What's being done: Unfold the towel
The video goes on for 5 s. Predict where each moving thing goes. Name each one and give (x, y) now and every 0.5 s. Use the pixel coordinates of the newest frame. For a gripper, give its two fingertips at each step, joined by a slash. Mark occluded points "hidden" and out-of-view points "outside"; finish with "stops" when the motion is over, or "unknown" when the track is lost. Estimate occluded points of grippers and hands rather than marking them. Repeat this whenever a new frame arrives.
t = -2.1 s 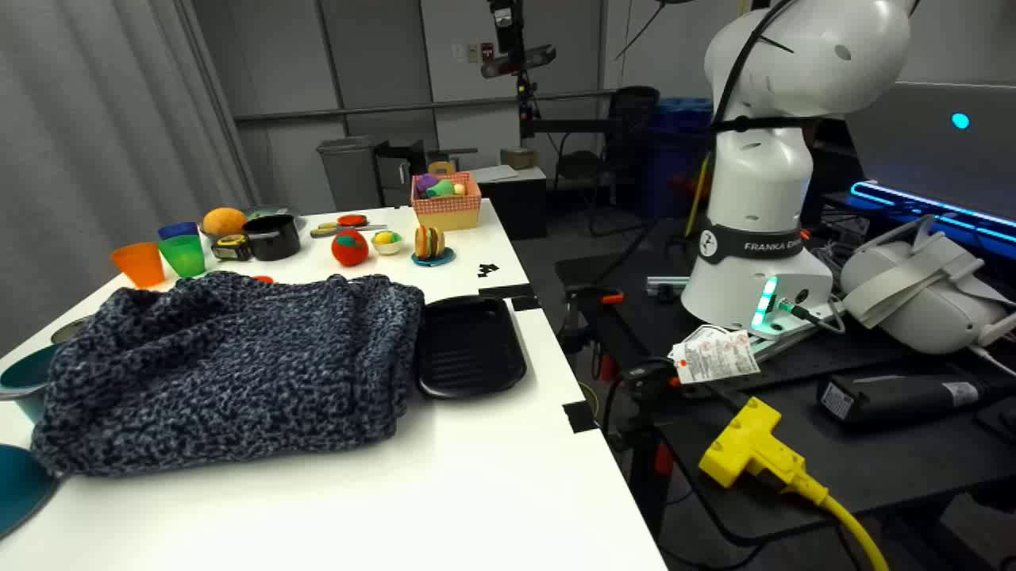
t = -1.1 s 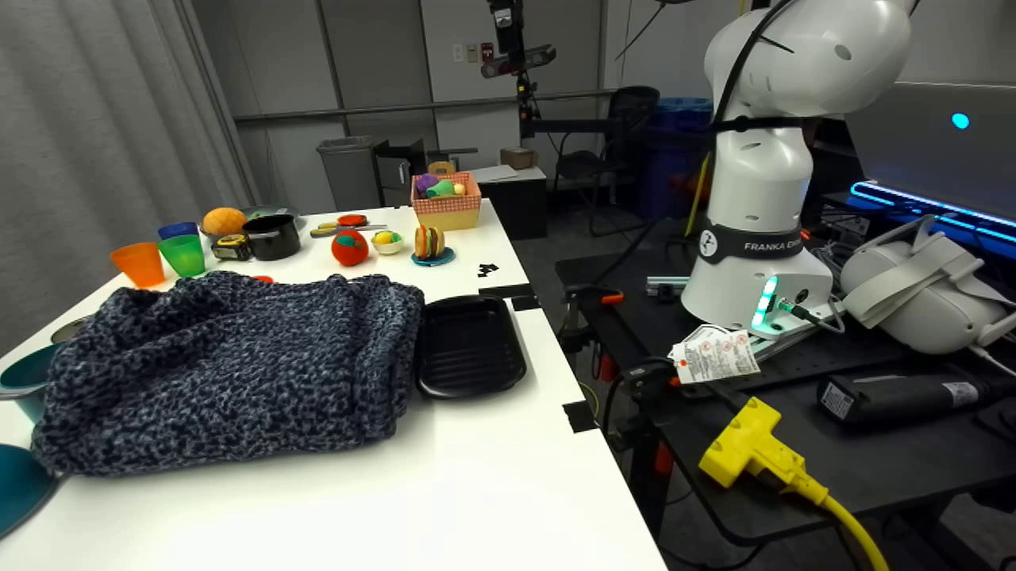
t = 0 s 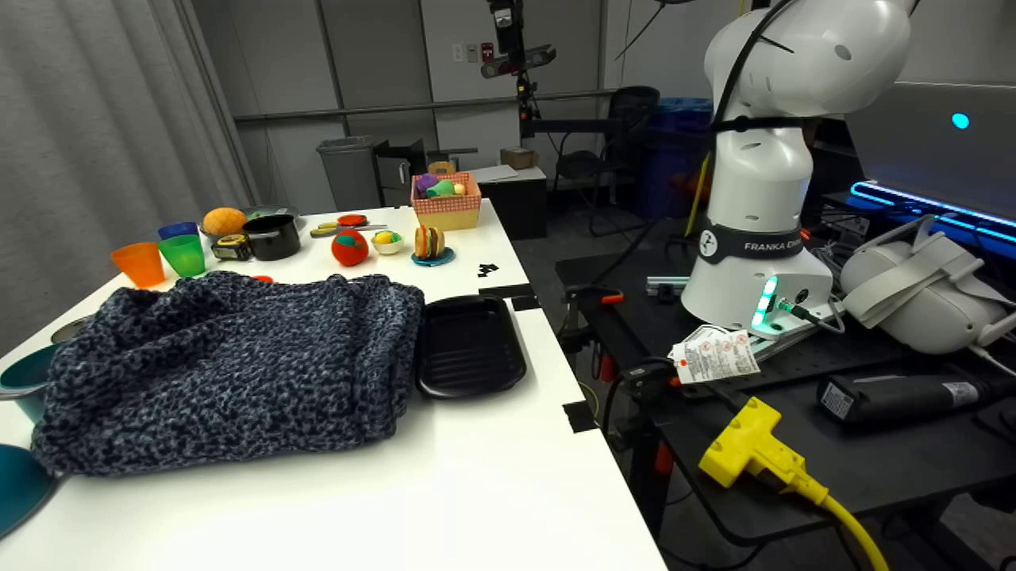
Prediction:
gripper: (517, 61)/(509, 54) (517, 61)/(509, 54) (516, 63)/(510, 57) (499, 90)/(497, 90) (507, 91)/(510, 94) (465, 123)/(471, 135) (439, 140)/(440, 154) (419, 144)/(417, 159) (342, 162)/(332, 183) (305, 170)/(295, 197) (296, 179)/(285, 207)

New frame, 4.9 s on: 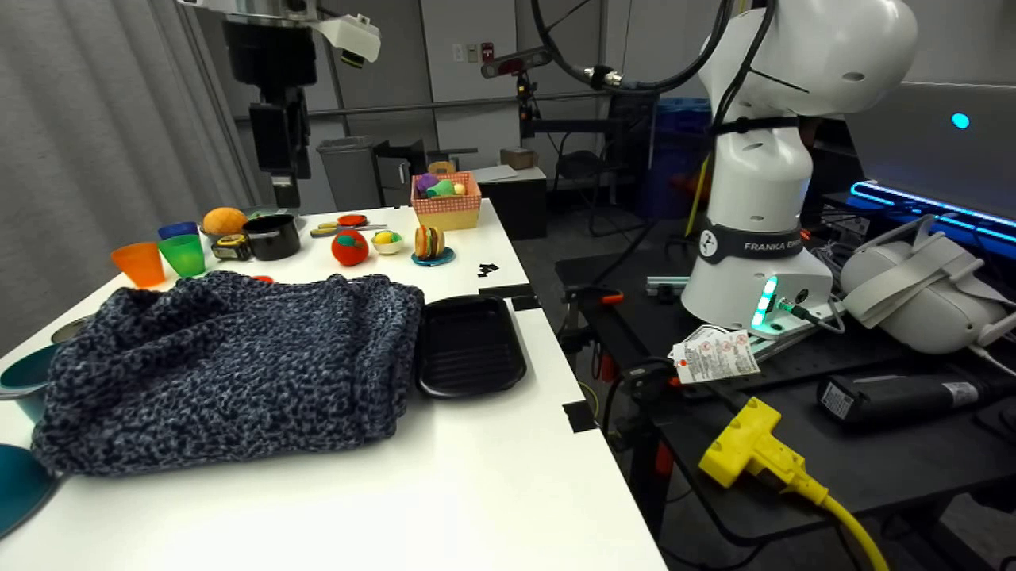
dark blue speckled knit towel: (235, 370) (235, 370) (235, 370) (235, 370) (235, 370) (235, 370) (233, 370) (220, 371) (224, 382) (238, 408) (246, 443)
gripper: (301, 177)/(290, 204) (264, 212)/(249, 244) (238, 245)/(228, 279) (216, 275)/(210, 311) (185, 281)/(173, 318) (185, 294)/(169, 321) (179, 311)/(175, 318) (103, 315)/(102, 317) (67, 411)/(67, 413) (97, 551)/(97, 555) outside

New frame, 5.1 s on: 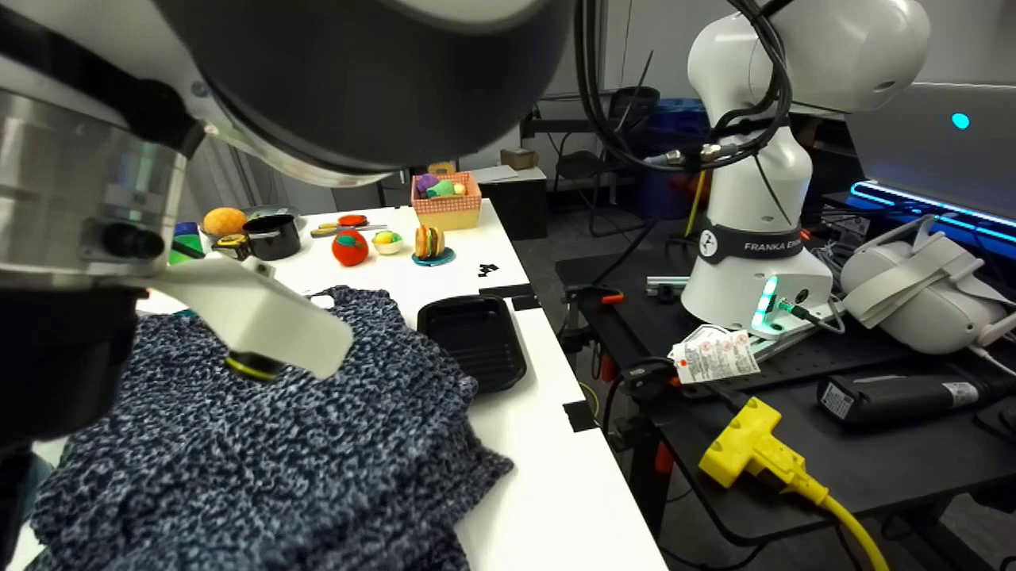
gripper: outside outside (213, 411)/(229, 478) (339, 366)/(363, 410) (383, 351)/(413, 391) (407, 354)/(423, 375) (407, 368)/(409, 371) (384, 422)/(385, 426) (308, 390)/(302, 424) (273, 318)/(268, 358) (253, 265)/(251, 293)

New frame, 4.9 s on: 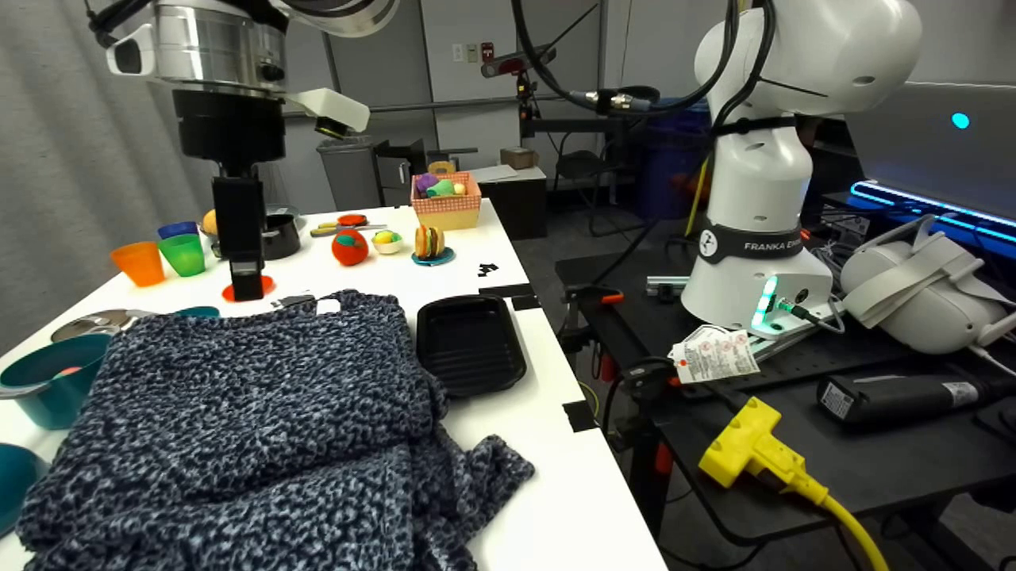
dark blue speckled knit towel: (257, 450) (257, 450) (257, 450) (257, 450) (257, 450) (257, 450) (258, 449) (261, 447) (271, 450) (280, 457) (292, 463)
gripper: (254, 268)/(252, 297) (252, 264)/(247, 293) (266, 281)/(260, 310) (271, 286)/(262, 313) (299, 303)/(292, 329) (309, 316)/(304, 338) (301, 327)/(299, 333) (251, 320)/(250, 323) (292, 342)/(295, 346) (412, 398)/(419, 402) (381, 562)/outside

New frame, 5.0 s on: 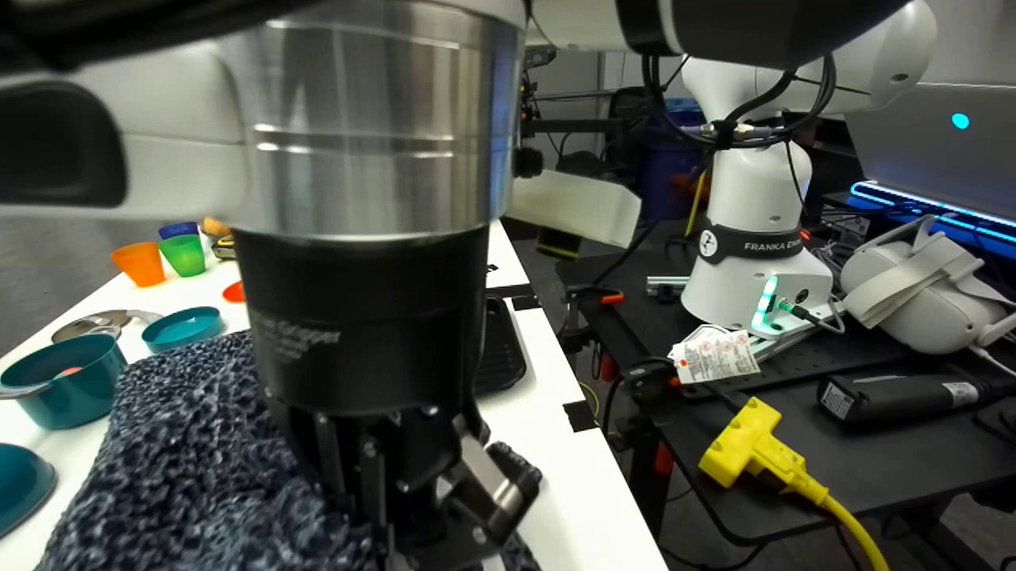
gripper: (381, 562)/outside outside (291, 553)/outside (196, 478)/outside (178, 406)/(222, 488) (213, 416)/(253, 488) (235, 443)/(249, 471) (235, 466)/(236, 469) (199, 529)/(199, 533) outside outside

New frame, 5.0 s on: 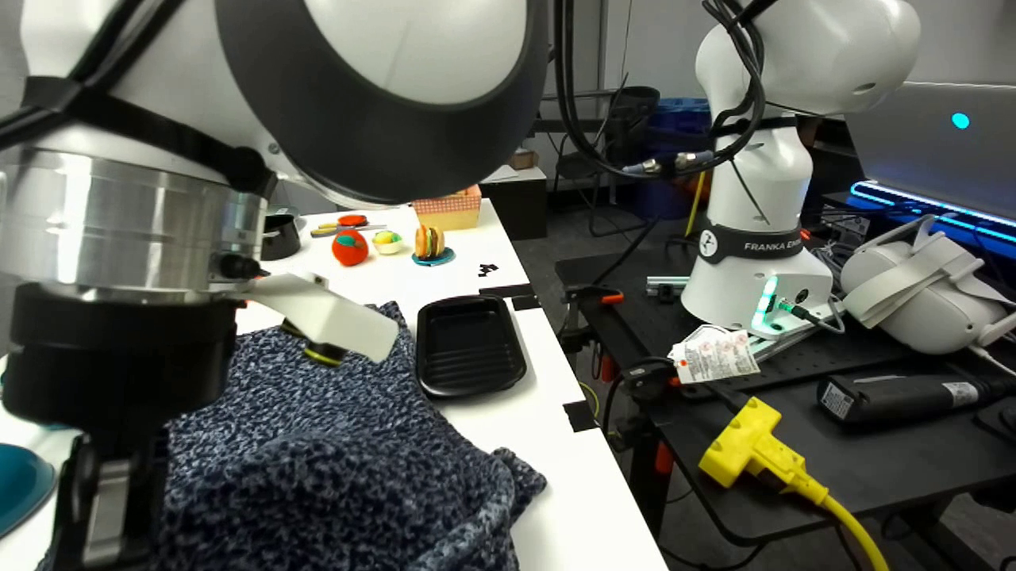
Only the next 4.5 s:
gripper: outside outside outside outside outside outside outside outside outside (121, 82)/(75, 82)

